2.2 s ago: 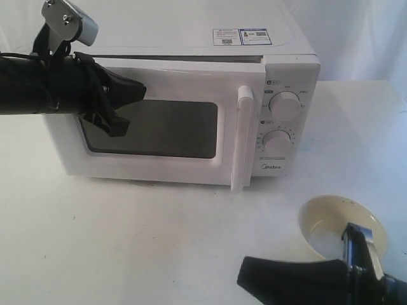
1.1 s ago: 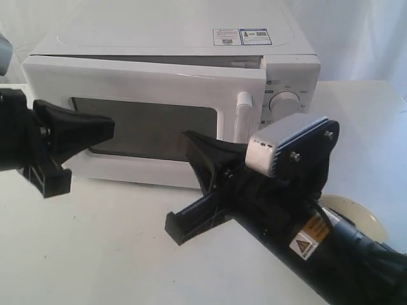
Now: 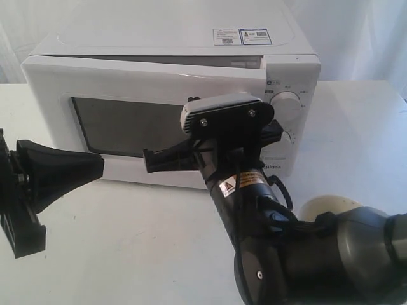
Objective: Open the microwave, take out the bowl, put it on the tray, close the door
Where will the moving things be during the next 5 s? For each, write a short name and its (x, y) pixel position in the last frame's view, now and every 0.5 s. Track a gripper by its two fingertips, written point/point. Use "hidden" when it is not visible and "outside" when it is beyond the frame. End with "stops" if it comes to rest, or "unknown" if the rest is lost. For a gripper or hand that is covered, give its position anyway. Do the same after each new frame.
white microwave door: (151, 123) (151, 123) (151, 120) (150, 118) stops
robot's left gripper: (50, 185)/(53, 187) (54, 189)/(57, 191) (53, 188)/(55, 190) (53, 187)/(55, 189) (53, 187)/(55, 189) (47, 181)/(49, 183) (66, 192)/(69, 194) (66, 192)/(69, 194) (62, 189)/(64, 191) outside outside
robot's right gripper: (192, 104)/(192, 104) (205, 90)/(205, 90) (211, 71)/(212, 71) (198, 97)/(198, 97) (201, 93)/(201, 93) (214, 96)/(214, 96) (224, 112)/(224, 112) stops

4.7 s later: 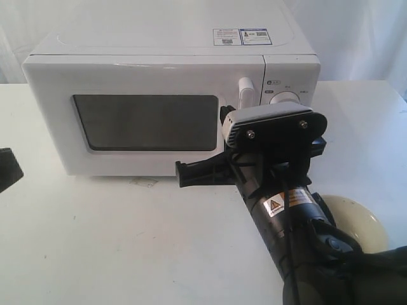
robot's right gripper: (224, 113)/(224, 113) (224, 113)/(224, 113) (224, 113)/(224, 113) (224, 113)/(224, 113) (224, 113)/(224, 113) (224, 113)/(224, 113) (226, 108)/(226, 108) (239, 96)/(239, 96) (397, 140)/(397, 140) outside outside

